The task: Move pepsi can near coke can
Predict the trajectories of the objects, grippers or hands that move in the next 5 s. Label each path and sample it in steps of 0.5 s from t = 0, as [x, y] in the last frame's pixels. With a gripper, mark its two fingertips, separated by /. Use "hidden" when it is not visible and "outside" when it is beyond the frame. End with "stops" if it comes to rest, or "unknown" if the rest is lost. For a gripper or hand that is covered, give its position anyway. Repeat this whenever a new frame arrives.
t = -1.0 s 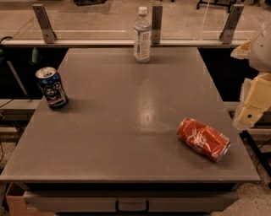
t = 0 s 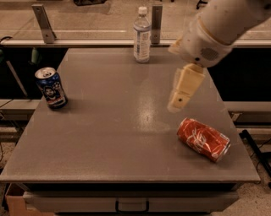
blue pepsi can: [52, 88] [52, 88] [52, 88] [52, 88] [52, 88] [52, 88] [52, 88] [56, 85] [72, 76] [111, 77] [153, 80]
robot gripper: [173, 110]/[170, 49] [144, 99]/[142, 40] [129, 99]/[130, 43] [107, 99]/[112, 47] [86, 100]/[92, 52] [64, 101]/[71, 56] [46, 101]/[54, 65] [43, 91]/[52, 66] [57, 78]/[66, 56] [98, 76]/[108, 57] [141, 79]/[154, 60]

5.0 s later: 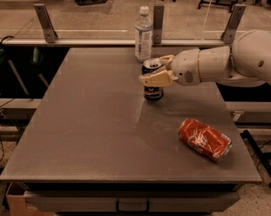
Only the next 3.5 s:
blue pepsi can: [153, 80] [173, 84] [177, 92] [179, 98] [183, 102] stops
robot gripper: [141, 79]/[154, 60] [161, 83]/[175, 63] [165, 91]/[180, 71] [166, 99]/[180, 76] [168, 108]/[183, 76] [171, 112]/[191, 73] [209, 106]/[232, 70] [246, 99]/[269, 67]

